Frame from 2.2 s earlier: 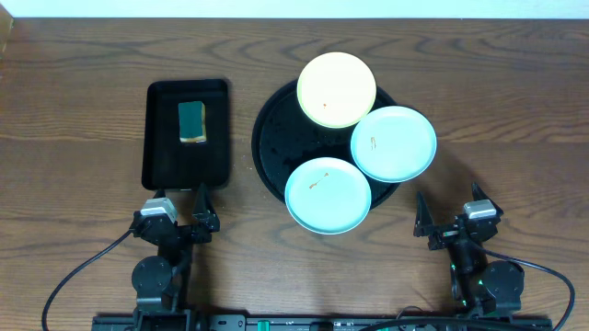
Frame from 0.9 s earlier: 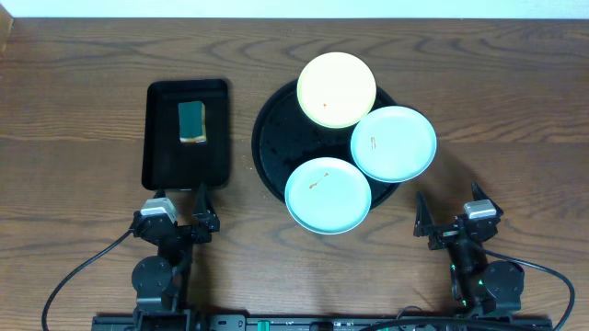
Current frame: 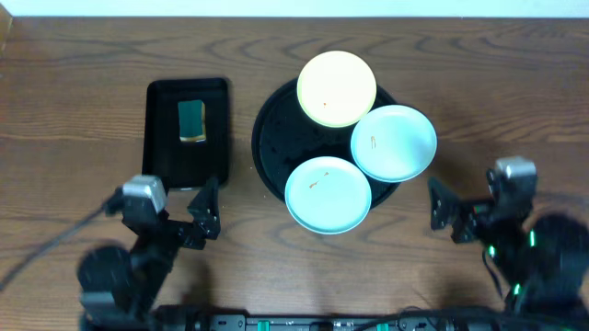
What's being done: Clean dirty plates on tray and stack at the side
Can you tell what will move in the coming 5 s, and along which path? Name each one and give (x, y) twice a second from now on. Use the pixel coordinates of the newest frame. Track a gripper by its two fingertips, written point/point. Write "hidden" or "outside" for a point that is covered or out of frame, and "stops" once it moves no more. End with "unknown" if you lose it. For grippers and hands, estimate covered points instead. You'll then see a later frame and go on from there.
light blue plate: (328, 196) (328, 196) (328, 196) (325, 194) (321, 191) (318, 191) (312, 191) (306, 192) (313, 182) (323, 169) (329, 163)
robot's left gripper: (171, 171)/(214, 177) (187, 155)/(228, 152) (197, 168)/(233, 162) (197, 170)/(233, 163) (197, 170)/(233, 164) (197, 171)/(233, 165) (196, 171)/(233, 165) (197, 171)/(233, 165) (196, 165)/(233, 159) (187, 135)/(224, 131) (181, 127)/(217, 122)
robot's right gripper: (430, 178)/(482, 171) (387, 156)/(417, 157) (364, 199)/(379, 201) (351, 214)/(362, 219) (340, 215)/(353, 225) (339, 217)/(351, 228) (338, 214)/(351, 227) (341, 216)/(341, 216) (352, 167)/(352, 167) (368, 152)/(368, 152) (367, 154)/(367, 154)

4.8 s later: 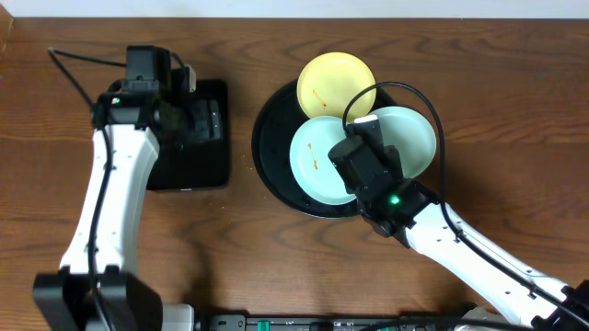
green and yellow sponge: hidden (192, 121) hidden hidden hidden (192, 121) (192, 121) (192, 124) (191, 127) (186, 124) (181, 113)
robot's left gripper: (183, 127)/(220, 122) (185, 131)/(218, 127) (177, 133)/(208, 130) (167, 115)/(203, 109) (190, 133)/(198, 131) (179, 122)/(208, 116) (191, 109)/(194, 108) (184, 127)/(205, 123) (179, 114)/(184, 113) (180, 119)/(182, 118) (177, 118)/(179, 117)

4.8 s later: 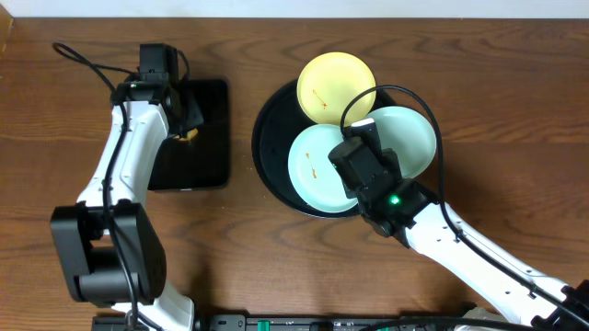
light blue plate: (329, 168) (331, 165) (332, 162) (331, 163) (331, 165) (336, 167) (341, 169) (342, 169) (342, 169) (341, 169) (334, 170)
green and yellow sponge: (184, 122) (177, 100) hidden hidden hidden hidden (260, 95) (286, 124) (316, 153) (327, 165) (326, 171)
robot's left gripper: (180, 120)/(182, 119) (187, 105)/(189, 104) (163, 93)/(166, 92) (167, 94)/(170, 93) (177, 94)/(180, 93) (175, 97)/(178, 96) (241, 91)/(243, 90) (305, 128)/(307, 129) (306, 161)/(308, 161) (325, 165)/(327, 166) (322, 172)/(324, 173)
robot's right gripper: (366, 156)/(366, 156) (366, 156)/(366, 156) (376, 155)/(376, 155) (374, 158)/(374, 158) (375, 160)/(375, 160) (381, 161)/(381, 161) (382, 164)/(382, 164) (383, 166)/(383, 166) (383, 166)/(383, 166) (380, 168)/(380, 168) (377, 167)/(377, 167)

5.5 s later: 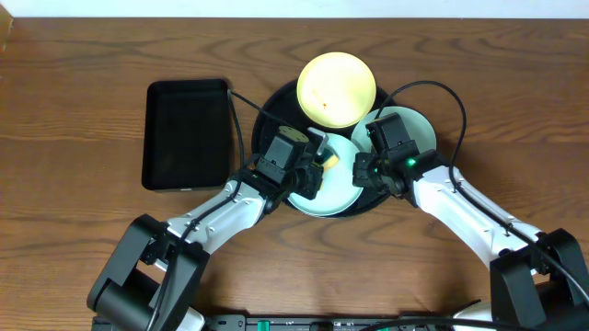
light blue plate: (324, 174) (323, 174) (322, 175) (322, 174) (321, 174) (321, 173) (321, 173) (321, 173) (322, 173) (322, 173) (328, 137)
green and yellow sponge: (322, 170) (315, 175) (310, 178) (309, 177) (310, 174) (310, 168) (309, 162) (306, 152) (297, 138) (289, 123) (215, 140)
robot's left gripper: (319, 169)/(321, 170) (311, 177)/(313, 178) (304, 176)/(306, 176) (302, 175)/(304, 176) (304, 172)/(306, 173) (303, 167)/(304, 168) (302, 162)/(304, 163) (303, 152)/(305, 152) (307, 140)/(309, 141) (292, 115)/(294, 115) (200, 142)/(202, 141)
robot's right gripper: (363, 171)/(363, 171) (360, 173)/(360, 173) (360, 173)/(360, 173) (360, 173)/(360, 173) (359, 172)/(359, 172) (359, 172)/(359, 172) (359, 172)/(359, 172) (359, 172)/(359, 172) (359, 171)/(359, 171) (360, 171)/(360, 171) (368, 116)/(368, 116)

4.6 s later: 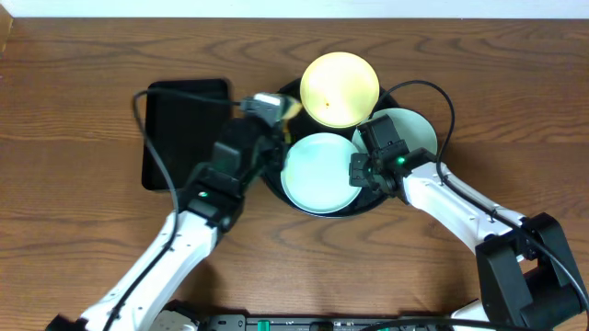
light blue plate: (322, 173) (329, 128) (326, 114) (339, 119) (470, 79) (482, 115) (477, 122) stops
green and yellow sponge: (287, 120) (197, 145) (199, 154) (198, 154) (195, 150) (195, 147) (195, 149) stops
robot's left gripper: (276, 119)/(278, 120) (195, 148)/(196, 147) (196, 157)/(198, 156) (195, 155)/(196, 155) (193, 152)/(195, 152) (192, 149)/(194, 148) (193, 151)/(194, 151) stops
robot's right gripper: (363, 170)/(363, 170) (366, 111)/(366, 111) (354, 106)/(354, 106) (347, 113)/(347, 113) (514, 96)/(514, 96) (517, 131)/(521, 134) (483, 123)/(502, 133) (429, 134)/(458, 133) (429, 150)/(443, 151) (425, 147)/(439, 148) (425, 152)/(435, 152)

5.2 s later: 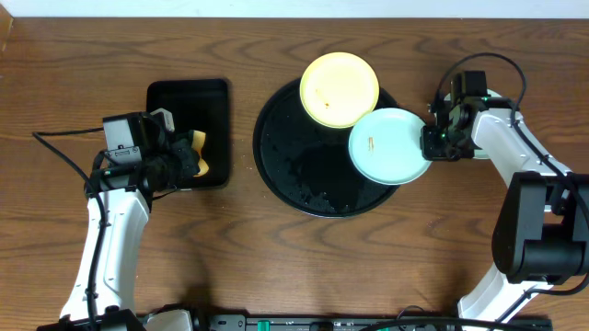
light blue plate: (391, 146) (387, 145) (374, 152) (360, 159) (351, 170) (351, 177) (354, 170) stops
green and yellow sponge: (196, 153) (196, 152) (222, 140) (247, 128) (285, 133) (324, 159) (335, 172) (339, 171) (342, 174) (344, 178) (344, 178)
robot's left gripper: (193, 155)/(195, 154) (193, 154)/(195, 153) (192, 126)/(194, 126) (222, 128)/(224, 128) (293, 133)/(296, 133) (321, 163)/(323, 164) (329, 168)/(330, 169) (333, 168)/(335, 169) (340, 174)/(342, 175) stops
robot's right gripper: (428, 153)/(430, 153) (428, 137)/(428, 137) (404, 134)/(404, 134) (393, 149)/(393, 149) (393, 178)/(393, 178) (392, 179)/(392, 179) (396, 169)/(396, 169) stops

